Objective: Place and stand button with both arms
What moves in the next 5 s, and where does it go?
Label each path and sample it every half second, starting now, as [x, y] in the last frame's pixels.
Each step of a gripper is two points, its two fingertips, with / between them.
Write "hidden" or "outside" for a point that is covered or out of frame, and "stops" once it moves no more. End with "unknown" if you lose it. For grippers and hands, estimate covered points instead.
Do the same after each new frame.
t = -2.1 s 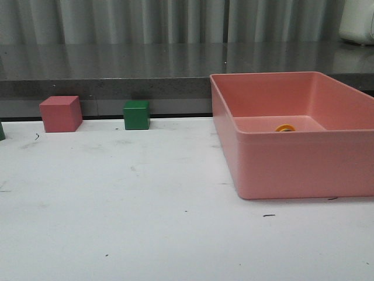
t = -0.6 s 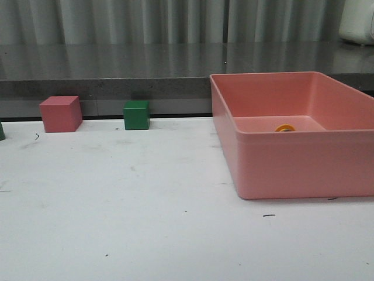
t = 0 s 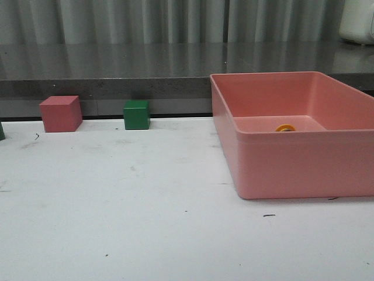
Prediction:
yellow-capped push button: [290, 148] [290, 148] [290, 148] [290, 148] [290, 148] [290, 148] [290, 148] [290, 148] [291, 148] [289, 126] [230, 103]
robot's right gripper: outside outside outside outside outside [314, 63]/[362, 62] [273, 109]/[311, 107] [275, 139]/[311, 138] [275, 146]/[302, 146] [277, 138]/[297, 139] [221, 89]/[242, 90]

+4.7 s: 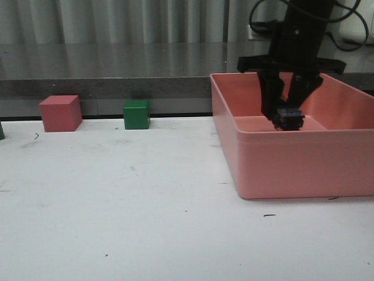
yellow-capped push button: [288, 112] [190, 97] [102, 141] [102, 171] [102, 176] stops
robot's right gripper: [266, 114]/[287, 115] [169, 95]/[193, 97] [87, 140]/[114, 143] [89, 171]/[114, 173] [87, 175]/[117, 179] [98, 133]/[129, 132] [133, 50]/[166, 48] outside outside outside outside

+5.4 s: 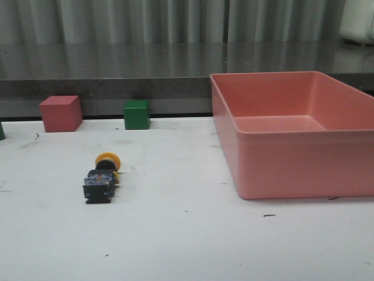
yellow-capped push button: [102, 178] [102, 178] [102, 178] [102, 178] [102, 178] [102, 178] [98, 179] [81, 126] [47, 88] [19, 100] [37, 109]
robot's left gripper: outside outside/[12, 59] [56, 126]/[99, 130] [77, 163]/[119, 164] [87, 171]/[127, 171] [84, 182]/[125, 181] [92, 182]/[114, 181] [83, 127]/[105, 128] [54, 73]/[76, 75] [6, 88]/[29, 90] [39, 93]/[59, 94]

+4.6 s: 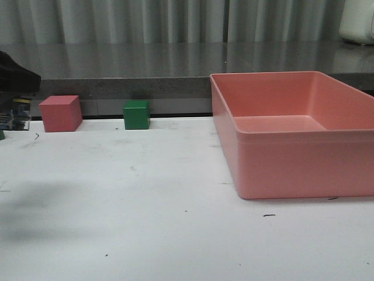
yellow-capped push button: [14, 104] [43, 110] [50, 126] [57, 142] [60, 151] [59, 154] stops
robot's left gripper: [13, 88]/[35, 90] [44, 96]/[63, 96] [54, 125]/[72, 126] [62, 130]/[80, 131] [64, 143]/[81, 144] [51, 144]/[77, 146] [8, 119]/[40, 122] outside outside outside outside

